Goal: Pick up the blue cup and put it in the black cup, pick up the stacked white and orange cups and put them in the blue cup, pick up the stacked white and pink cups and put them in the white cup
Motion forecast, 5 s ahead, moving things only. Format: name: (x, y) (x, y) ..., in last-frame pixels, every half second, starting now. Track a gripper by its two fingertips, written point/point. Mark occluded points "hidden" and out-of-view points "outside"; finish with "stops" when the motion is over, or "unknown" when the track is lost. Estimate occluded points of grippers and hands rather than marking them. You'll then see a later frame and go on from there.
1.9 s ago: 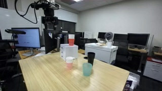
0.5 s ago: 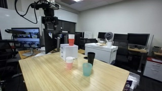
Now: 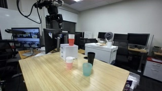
gripper: (60, 28)/(52, 29) (65, 27)/(59, 29) (72, 32)/(67, 33) (81, 44)/(76, 44) (89, 53)/(84, 52) (91, 59)/(86, 58) (89, 59)/(84, 58) (87, 62)/(82, 60) (87, 66)/(81, 64) (86, 69)/(81, 67) (86, 69)/(84, 68)

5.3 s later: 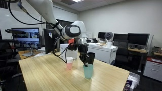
translucent blue cup: (88, 71) (90, 59) (91, 48) (92, 40) (92, 42) (92, 45) (91, 47) (91, 49) (91, 51) (92, 53) (93, 55)
gripper: (86, 68)/(86, 67) (88, 64)/(88, 64) (89, 46)/(89, 46) (90, 38)/(89, 38) (90, 41)/(90, 41) (90, 43)/(90, 43) (89, 45)/(89, 45) (89, 48)/(88, 48) (89, 49)/(89, 49) (90, 51)/(90, 51) (92, 50)/(88, 51)

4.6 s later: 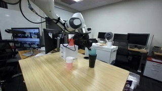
stacked white and orange cups: (71, 40) (71, 40) (71, 40) (71, 40) (71, 40) (71, 40) (71, 40) (71, 40) (71, 40) (71, 40) (64, 44)
gripper: (90, 51)/(90, 51) (92, 50)/(88, 50) (90, 38)/(84, 40) (84, 32)/(78, 34) (79, 31)/(73, 33) (77, 34)/(71, 35) (77, 36)/(71, 37) (76, 37)/(73, 37) (75, 37)/(75, 37) (73, 37)/(73, 37) (71, 34)/(71, 34)

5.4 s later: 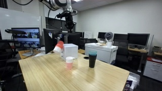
stacked white and orange cups: (58, 47) (30, 61) hidden hidden hidden hidden hidden hidden hidden hidden hidden
gripper: (72, 33)/(71, 33) (74, 34)/(71, 34) (75, 33)/(69, 33) (76, 33)/(69, 33) (76, 33)/(69, 33) (76, 33)/(69, 33) (76, 33)/(70, 33) (75, 33)/(69, 33) (72, 37)/(65, 37) (71, 42)/(65, 42) (72, 47)/(66, 46)

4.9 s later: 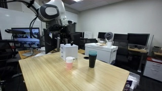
gripper: (72, 45)/(66, 45) (72, 50)/(65, 48) (69, 53)/(62, 51) (70, 44)/(63, 43) (69, 43)/(62, 43) (71, 50)/(64, 49) (71, 60)/(65, 58) (72, 57)/(66, 56) (71, 59)/(65, 57) (71, 61)/(65, 58) (72, 63)/(65, 61)

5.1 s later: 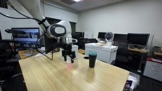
stacked white and pink cups: (70, 63) (70, 63) (71, 63) (74, 56) (77, 49) (81, 42) (89, 40) (94, 44) (95, 45) (93, 42) (91, 42)
gripper: (72, 63)/(66, 61) (74, 64)/(67, 62) (73, 64)/(68, 63) (70, 61)/(65, 60) (73, 51)/(68, 51) (83, 43)/(78, 43) (92, 41)/(87, 41) (98, 45)/(93, 45) (97, 47)/(92, 46) (96, 43)/(91, 43) (94, 44)/(89, 44)

